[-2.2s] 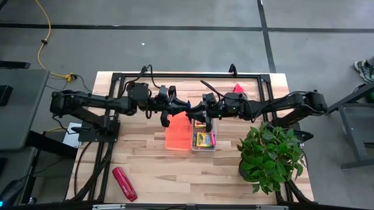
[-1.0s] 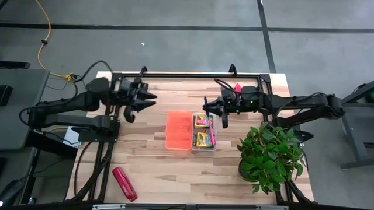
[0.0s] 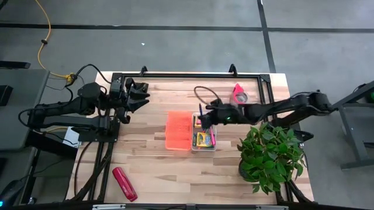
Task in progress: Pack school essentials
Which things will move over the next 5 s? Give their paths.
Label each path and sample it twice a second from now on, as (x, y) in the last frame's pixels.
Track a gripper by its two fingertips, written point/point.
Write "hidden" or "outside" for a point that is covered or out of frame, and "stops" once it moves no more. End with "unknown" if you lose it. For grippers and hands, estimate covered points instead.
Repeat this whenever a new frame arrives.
dark blue pen: (202, 114) (196, 125) stops
robot's left gripper: (150, 95)/(149, 100) (150, 96)/(150, 101) (151, 96)/(150, 101) (151, 95)/(150, 100) (151, 95)/(150, 100) (151, 95)/(150, 100) (152, 98)/(151, 103) (154, 102)/(154, 102) (155, 105)/(155, 105) (154, 112)/(154, 112) (150, 122)/(150, 122)
robot's right gripper: (199, 117)/(199, 117) (194, 129)/(194, 129) (194, 130)/(194, 130) (193, 130)/(196, 130) (200, 118)/(203, 116) (206, 118)/(206, 117) (219, 113)/(219, 113) (221, 109)/(221, 109) (220, 114)/(220, 114) (223, 133)/(223, 133) (216, 135)/(216, 135)

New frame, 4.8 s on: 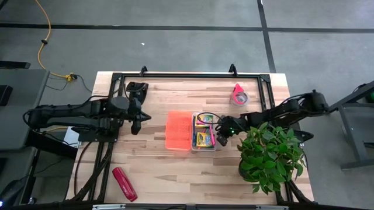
robot's left gripper: (151, 118)/(151, 118) (155, 125)/(155, 125) (161, 131)/(161, 131) (165, 130)/(165, 130) (172, 123)/(172, 123) (180, 123)/(180, 123) (188, 132)/(188, 132) (193, 134)/(193, 134) (175, 106)/(175, 106) (161, 104)/(161, 104) (158, 101)/(158, 101)
robot's right gripper: (217, 134)/(217, 134) (214, 135)/(214, 135) (213, 134)/(213, 134) (213, 134)/(213, 134) (213, 133)/(213, 133) (212, 132)/(212, 132) (211, 131)/(211, 131) (218, 129)/(218, 129) (206, 122)/(206, 122) (200, 128)/(200, 128) (198, 126)/(198, 126)

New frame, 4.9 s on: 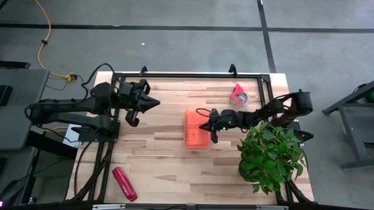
robot's left gripper: (160, 102)/(160, 102) (150, 98)/(150, 98) (148, 100)/(148, 100) (145, 107)/(145, 107) (141, 112)/(141, 112) (146, 117)/(146, 117) stops
robot's right gripper: (199, 129)/(199, 129) (201, 113)/(201, 113) (201, 109)/(201, 109) (202, 112)/(202, 112) (201, 111)/(201, 111) (202, 112)/(202, 112) (227, 119)/(227, 119) (238, 117)/(238, 117) (234, 118)/(234, 118) stops

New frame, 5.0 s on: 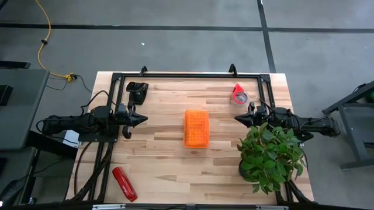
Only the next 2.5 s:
robot's left gripper: (148, 119)/(148, 119) (146, 128)/(146, 128) stops

